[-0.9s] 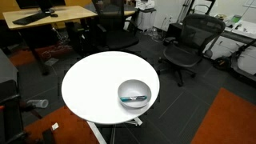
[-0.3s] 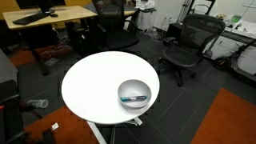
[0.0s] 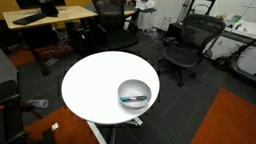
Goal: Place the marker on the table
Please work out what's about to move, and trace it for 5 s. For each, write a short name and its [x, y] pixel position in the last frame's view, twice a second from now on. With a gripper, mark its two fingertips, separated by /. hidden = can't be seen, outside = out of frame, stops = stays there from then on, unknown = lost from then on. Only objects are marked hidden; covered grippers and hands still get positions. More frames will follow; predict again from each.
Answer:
gripper: [55, 13]/[44, 2] [85, 38]/[77, 25] [103, 63]/[97, 48] [111, 77]/[107, 61] [120, 87]/[116, 71] [128, 92]/[125, 77] [134, 96]/[131, 81] [137, 102]/[134, 87] [138, 105]/[135, 90] [138, 105]/[136, 94] [138, 101]/[137, 98]

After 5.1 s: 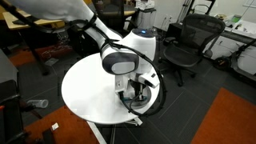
teal marker: [134, 98] [137, 94] [139, 83] [130, 71] [116, 70] [102, 69] [90, 69] [89, 72] [89, 74] [90, 78] [90, 82]
gripper: [138, 101]/[137, 98] [141, 97]/[140, 94] [144, 85]/[143, 82] [134, 72]/[133, 70] [113, 68]/[112, 66] [99, 68]/[98, 66] [95, 70]/[94, 68] [93, 72]/[92, 70] [93, 75]/[92, 73] [94, 77]/[93, 74] [97, 77]/[95, 69]

